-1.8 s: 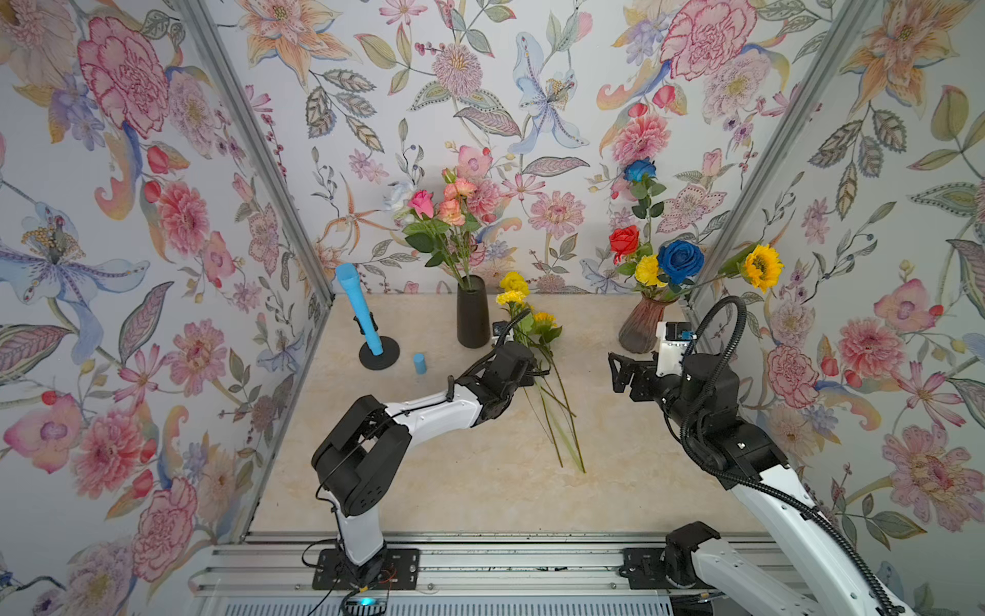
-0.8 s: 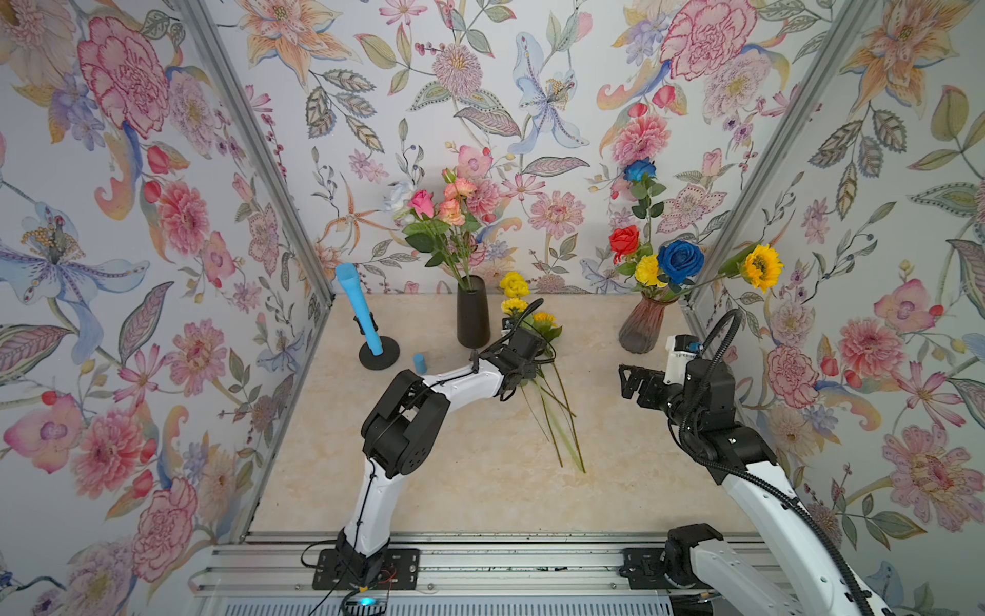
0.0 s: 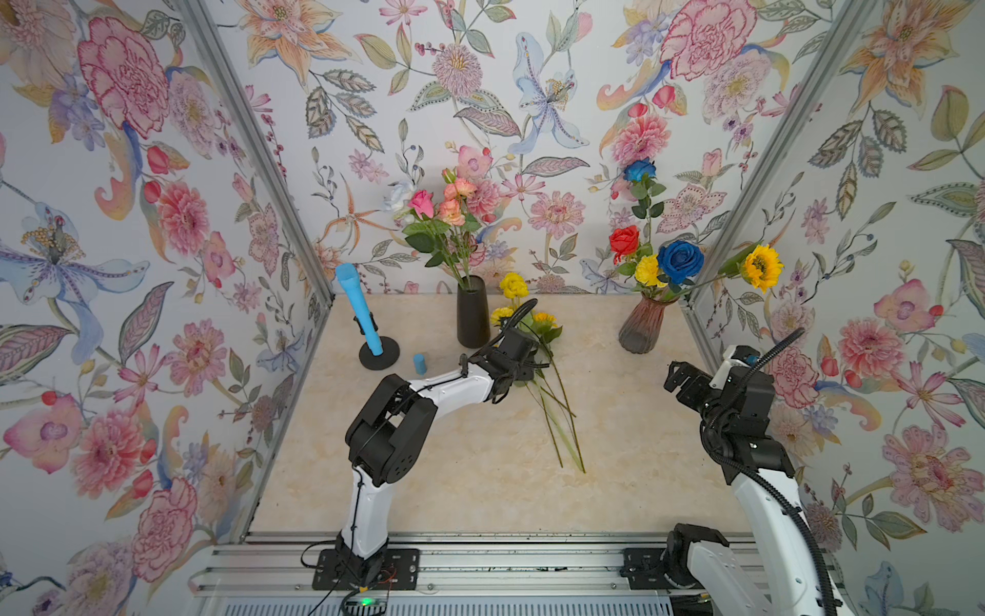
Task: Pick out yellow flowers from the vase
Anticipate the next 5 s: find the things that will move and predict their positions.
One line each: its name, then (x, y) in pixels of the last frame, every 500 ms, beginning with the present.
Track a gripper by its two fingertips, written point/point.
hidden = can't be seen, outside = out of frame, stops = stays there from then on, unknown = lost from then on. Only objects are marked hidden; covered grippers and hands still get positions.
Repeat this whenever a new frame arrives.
large yellow sunflower: (729, 276) (729, 276) (729, 276) (729, 275) (728, 272) (727, 270) (728, 271) (771, 268) (814, 266) (833, 284) (735, 309)
robot's left gripper: (503, 359)/(527, 359) (503, 357)/(537, 363) (509, 352)/(542, 366) (516, 343)/(548, 361) (520, 342)/(551, 361) (523, 341)/(553, 360) (523, 342)/(554, 361) (522, 342)/(553, 361) (527, 345)/(558, 368) (539, 349)/(572, 381) (559, 369)/(590, 409)
robot's right gripper: (673, 364)/(710, 385) (695, 329)/(729, 350) (676, 302)/(714, 313) (690, 284)/(725, 294) (694, 275)/(721, 282) (698, 273)/(712, 277) (697, 274)/(699, 275) (710, 261)/(712, 262) (760, 246)/(763, 246) (803, 275)/(807, 277) (683, 322)/(686, 323)

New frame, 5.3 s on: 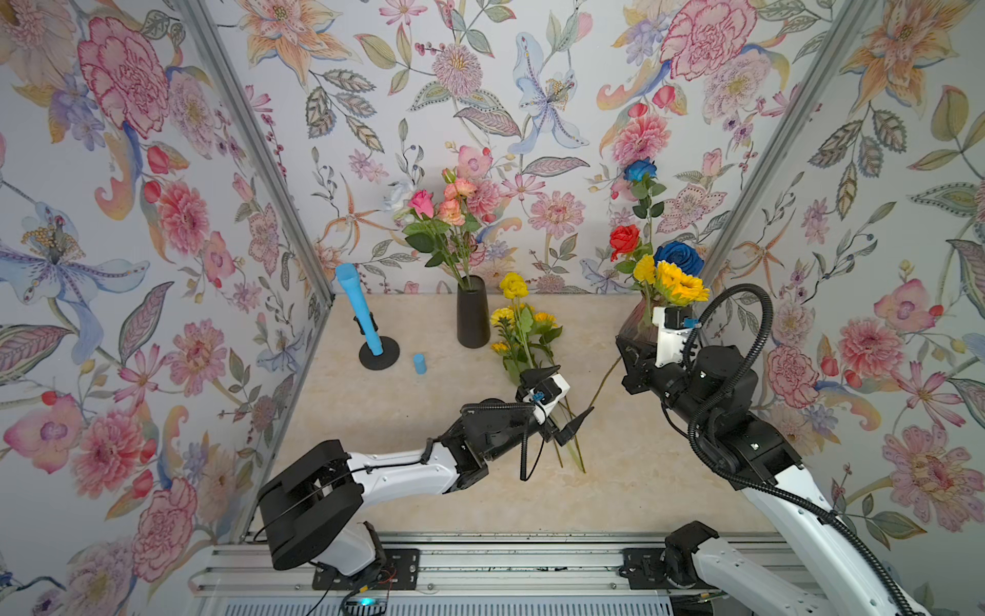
large yellow sunflower: (650, 323) (600, 328) (588, 334) (569, 320) (525, 322) (522, 335) (519, 348) (512, 355) (505, 362) stops
robot's left gripper: (562, 370)/(593, 409) (560, 375)/(582, 398) (567, 383)/(568, 384) (555, 370)/(556, 370) (533, 345)/(534, 345) (528, 359)/(529, 359) (522, 362)/(525, 361) (513, 360)/(533, 356) (508, 349)/(543, 346) (519, 345)/(553, 346) (519, 341)/(553, 345)
robot's right gripper: (618, 339)/(621, 339) (571, 345)/(573, 344) (562, 349)/(564, 349) (545, 360)/(577, 347) (573, 360)/(612, 351) (604, 357)/(643, 358) (614, 356)/(651, 363) (651, 344)/(684, 361) (651, 317)/(677, 336) (643, 294)/(659, 314) (653, 279)/(670, 298)

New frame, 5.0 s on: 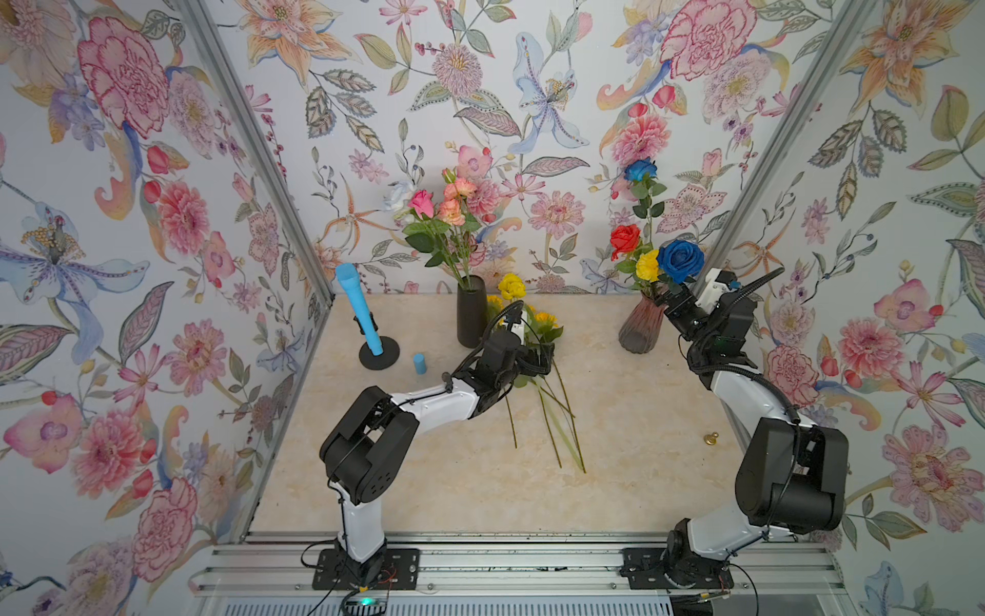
large blue rose: (673, 276) (683, 278) (692, 279) (698, 281) (699, 284) (698, 285) (697, 285) (680, 276) (677, 271) (696, 284) (705, 284)
robot's left gripper: (519, 341)/(553, 345) (542, 327)/(573, 341) (592, 294)/(617, 317) (621, 287)/(641, 312) (627, 282)/(643, 304) (635, 292)/(650, 313) (621, 295)/(637, 315) (601, 285)/(618, 304) (598, 288)/(615, 308) (609, 271)/(624, 294) (620, 286)/(631, 305)
robot's right gripper: (653, 279)/(670, 298) (656, 281)/(677, 300) (668, 284)/(692, 304) (673, 281)/(699, 300) (672, 286)/(697, 304) (672, 291)/(698, 308) (645, 301)/(668, 313) (623, 297)/(651, 304) (650, 287)/(684, 296) (671, 282)/(702, 294) (672, 281)/(703, 295)

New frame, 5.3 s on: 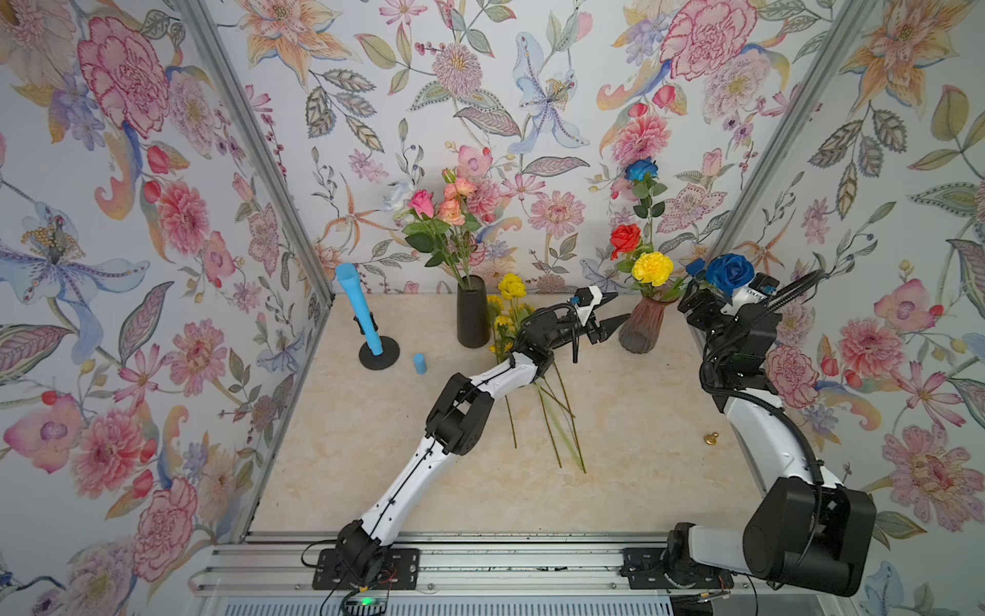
large blue rose: (711, 285) (717, 283) (719, 285) (719, 285) (719, 285) (719, 284) (711, 276) (703, 267) (695, 260) (686, 254) (700, 246)
robot's left gripper: (617, 294)/(629, 314) (613, 296)/(625, 316) (606, 291)/(618, 311) (602, 289)/(614, 309) (591, 284)/(604, 303) (578, 289)/(591, 308) (553, 290)/(567, 307) (544, 285)/(558, 302) (545, 286)/(558, 302) (545, 286)/(558, 303) (552, 290)/(565, 307)
robot's right gripper: (692, 281)/(727, 299) (681, 306)/(718, 325) (657, 339)/(696, 354) (608, 366)/(652, 368) (595, 345)/(639, 342) (650, 296)/(696, 301) (630, 292)/(671, 289) (633, 291)/(666, 289) (640, 284)/(664, 284) (647, 283)/(657, 283) (658, 281)/(663, 281)

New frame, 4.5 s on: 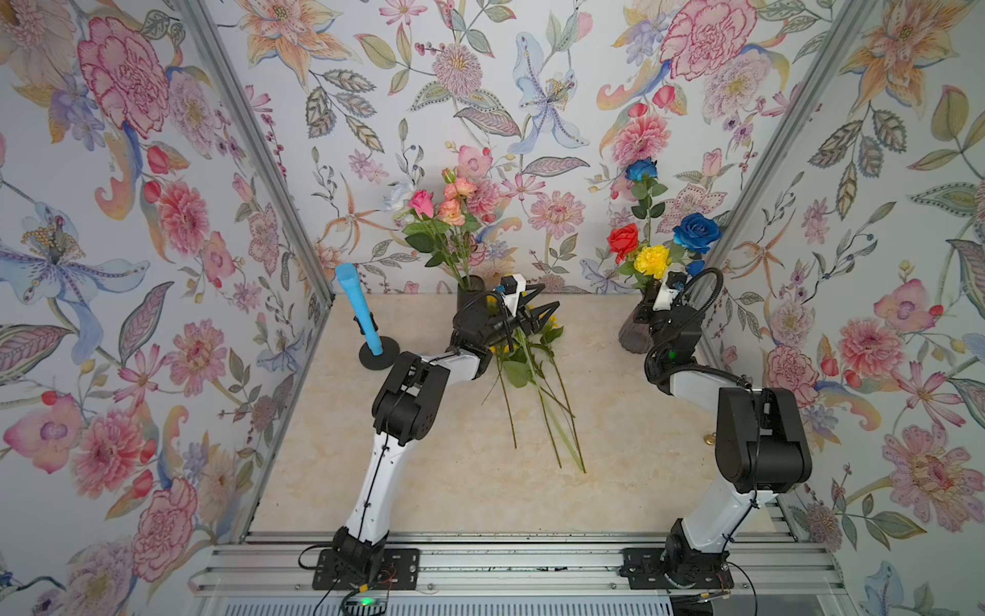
yellow carnation: (651, 279) (659, 279) (671, 282) (659, 283) (661, 287) (661, 290) (661, 290) (664, 289) (664, 289) (655, 290) (647, 290)
large blue rose: (686, 254) (700, 246) (728, 265) (702, 253) (717, 258) (727, 263) (728, 265) (732, 263) (727, 269) (707, 280) (693, 284)
robot's left gripper: (545, 286)/(558, 303) (552, 290)/(565, 307) (567, 296)/(578, 316) (600, 269)/(610, 296) (612, 288)/(621, 314) (620, 277)/(632, 307) (630, 282)/(644, 312) (630, 281)/(644, 312) (634, 282)/(648, 313) (632, 277)/(647, 306) (631, 271)/(646, 297)
robot's right gripper: (647, 283)/(657, 283) (658, 281)/(663, 281) (669, 285)/(674, 285) (657, 287)/(661, 287) (663, 286)/(667, 286) (663, 285)/(667, 285) (663, 283)/(666, 282) (666, 282)/(669, 281) (670, 279)/(674, 278) (658, 279)/(662, 279) (655, 280)/(659, 279)

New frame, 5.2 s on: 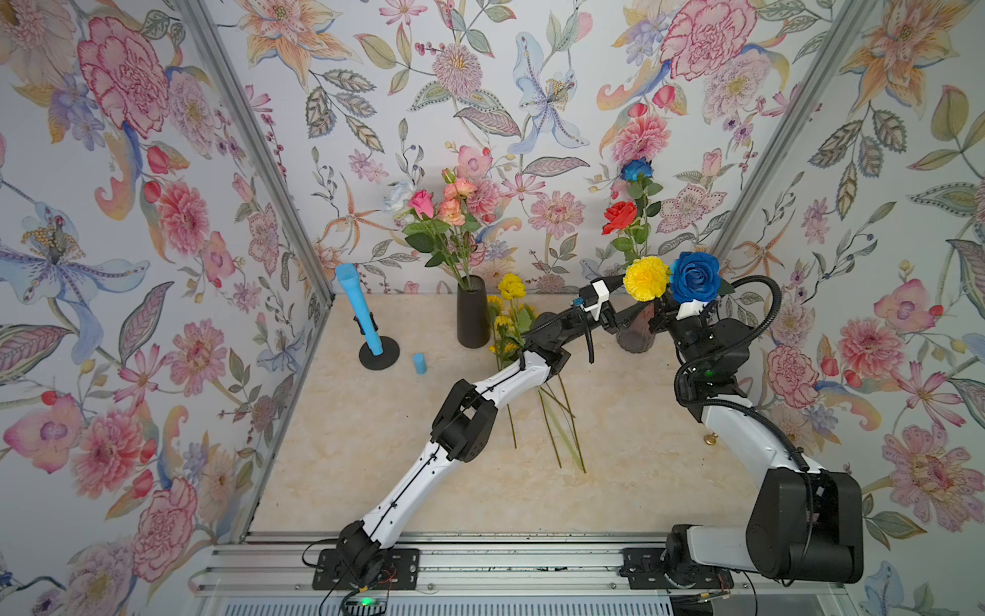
yellow carnation: (645, 291) (642, 294) (639, 297) (634, 298) (633, 296) (633, 293) (631, 285) (626, 278) (620, 261) (619, 236) (608, 233)
large blue rose: (689, 285) (683, 286) (677, 289) (668, 295) (673, 302) (685, 301) (703, 271) (705, 253) (706, 235) (706, 232) (700, 250)
robot's left gripper: (637, 274)/(651, 299) (642, 275)/(657, 300) (643, 277)/(655, 297) (641, 279)/(648, 290) (641, 282)/(644, 286) (641, 285)/(642, 287) (642, 272)/(642, 274) (634, 270)/(634, 271) (616, 247)/(616, 248) (617, 221)/(618, 222) (605, 218)/(606, 219)
robot's right gripper: (654, 280)/(658, 279) (652, 280)/(656, 278) (648, 282)/(653, 281) (646, 285)/(651, 283) (648, 285)/(654, 283) (657, 283)/(663, 282) (679, 268)/(684, 268) (679, 269)/(682, 270) (678, 265)/(683, 266) (673, 274)/(681, 275) (659, 274)/(699, 281)

